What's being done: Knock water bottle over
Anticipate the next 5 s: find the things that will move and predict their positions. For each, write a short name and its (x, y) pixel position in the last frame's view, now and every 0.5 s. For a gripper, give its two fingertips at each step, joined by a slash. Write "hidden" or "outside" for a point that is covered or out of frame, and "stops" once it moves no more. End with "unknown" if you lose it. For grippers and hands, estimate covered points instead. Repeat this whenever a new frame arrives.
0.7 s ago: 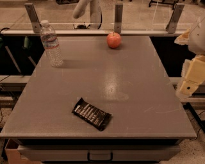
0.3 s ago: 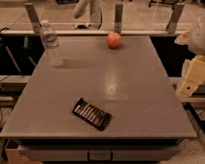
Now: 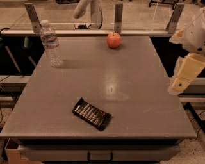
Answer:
clear plastic water bottle: (52, 44) (52, 44) (52, 44) (52, 44) (52, 44) (52, 44) (52, 44) (52, 42) (52, 40) (58, 35) (71, 35)
robot gripper with yellow fingers: (172, 93)/(171, 40) (126, 77)/(132, 31) (102, 68)/(112, 27) (88, 63)/(102, 26) (74, 57)/(88, 28) (59, 52)/(71, 30) (45, 47)/(54, 33) (45, 46)/(53, 34) (45, 44)/(51, 35) (51, 40)/(56, 33) (66, 41)/(69, 33)

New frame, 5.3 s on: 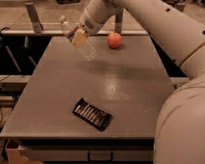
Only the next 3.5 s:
clear plastic water bottle: (78, 39) (76, 47) (73, 56) (71, 60) (75, 62) (74, 63) stops
robot gripper with yellow fingers: (74, 46)/(77, 37) (72, 54)/(74, 44) (70, 62)/(72, 52) (66, 68)/(69, 53) (63, 71)/(69, 49) (69, 72)/(79, 43) (82, 67)/(96, 35) (93, 61)/(108, 29)

